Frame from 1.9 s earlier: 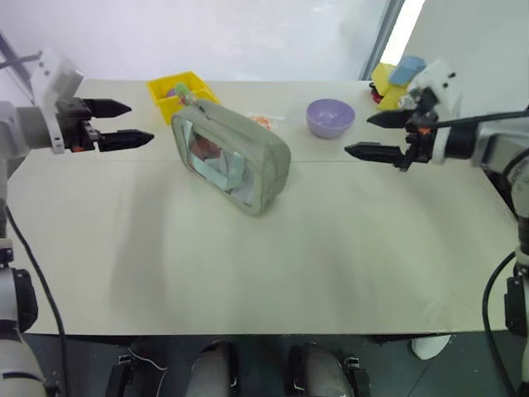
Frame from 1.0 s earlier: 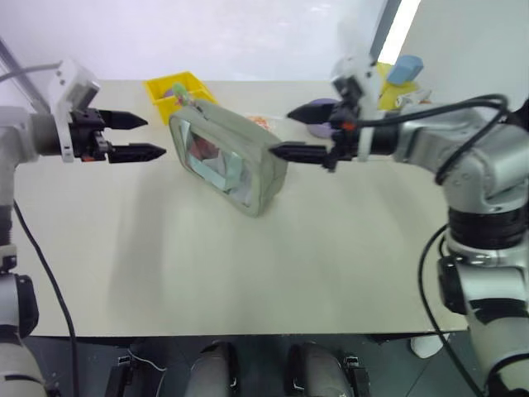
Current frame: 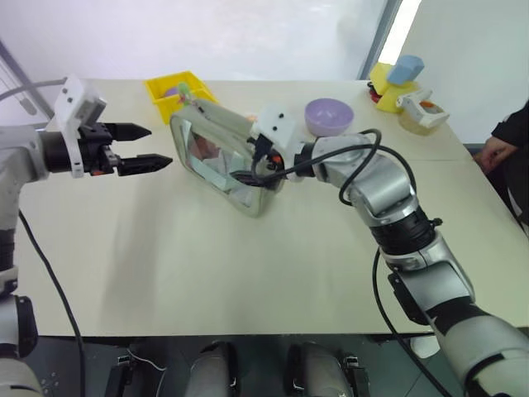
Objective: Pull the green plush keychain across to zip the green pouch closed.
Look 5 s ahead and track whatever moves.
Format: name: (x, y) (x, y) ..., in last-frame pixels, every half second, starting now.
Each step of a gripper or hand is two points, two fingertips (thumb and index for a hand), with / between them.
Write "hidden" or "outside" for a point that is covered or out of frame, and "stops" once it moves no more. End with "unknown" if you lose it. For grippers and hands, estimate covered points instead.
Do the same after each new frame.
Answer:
green zippered pouch: (230, 156) (250, 160) (261, 162) (261, 162) (260, 163) (252, 173) (246, 180) stops
green plush keychain: (184, 93) (194, 111) (200, 120) (202, 120) (199, 122) (184, 140) (171, 155) stops
left gripper: (152, 132)/(174, 160) (151, 132)/(172, 160) (149, 135)/(169, 163) (150, 132)/(171, 162) (145, 135)/(168, 164) (138, 132)/(161, 161) (131, 130)/(156, 159) (138, 131)/(163, 159) (139, 127)/(163, 156) (126, 127)/(152, 152) (133, 131)/(157, 155)
right gripper: (246, 141)/(230, 175) (285, 147)/(275, 163) (300, 146)/(295, 160) (261, 129)/(257, 145) (262, 141)/(258, 152) (255, 152)/(251, 163) (248, 161)/(244, 172) (249, 160)/(243, 170) (250, 154)/(243, 179) (288, 164)/(283, 189) (285, 171)/(281, 180)
human hand: (488, 172)/(480, 169) (489, 168)/(481, 164) (488, 170)/(479, 167) (489, 174)/(481, 170) (487, 173)/(480, 169) (487, 173)/(480, 169) (487, 174)/(479, 170) (489, 172)/(483, 168) (513, 183)/(505, 179) (500, 171)/(492, 167) (478, 152)/(468, 151)

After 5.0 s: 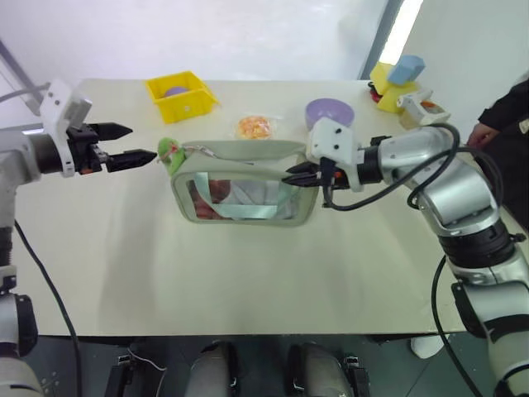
green plush keychain: (171, 155) (170, 157) (194, 148) (214, 144) (224, 144) (223, 143) (224, 142) (224, 141) (235, 135) (252, 126) (289, 102)
left gripper: (133, 131)/(157, 155) (153, 137)/(174, 160) (183, 133)/(196, 146) (208, 134)/(212, 141) (164, 108)/(184, 136) (167, 160)/(184, 189) (169, 164)/(181, 182) (171, 167)/(178, 175) stops
right gripper: (285, 171)/(281, 180) (285, 178)/(281, 187) (282, 174)/(278, 183) (279, 170)/(275, 179) (278, 169)/(274, 177) (276, 168)/(272, 176) (268, 145)/(262, 168) (260, 121)/(252, 160) (252, 119)/(245, 151) (261, 116)/(256, 133) (293, 98)/(289, 103)
human hand: (478, 152)/(468, 151) (474, 153)/(465, 150) (500, 176)/(491, 172) (520, 194)/(511, 190) (493, 170)/(485, 166) (476, 156)/(469, 155) (484, 164)/(477, 161) (492, 171)/(485, 168) (488, 172)/(481, 168) (487, 172)/(480, 167) outside

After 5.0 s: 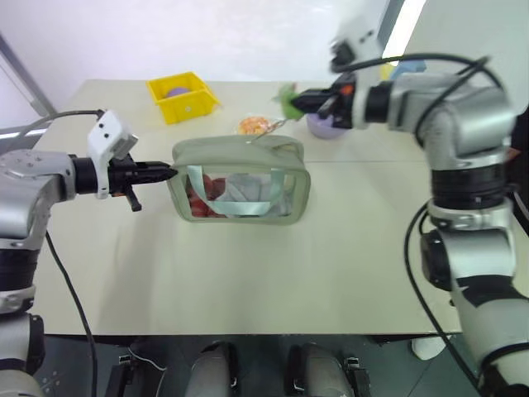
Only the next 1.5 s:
green plush keychain: (289, 102) (337, 138) (317, 198) (317, 201)
left gripper: (173, 167)/(179, 172) (174, 167)/(180, 173) (174, 169)/(181, 175) (168, 166)/(184, 191)
right gripper: (293, 98)/(289, 103) (341, 135)/(337, 139) (310, 191)/(308, 198) (346, 166)/(322, 183)

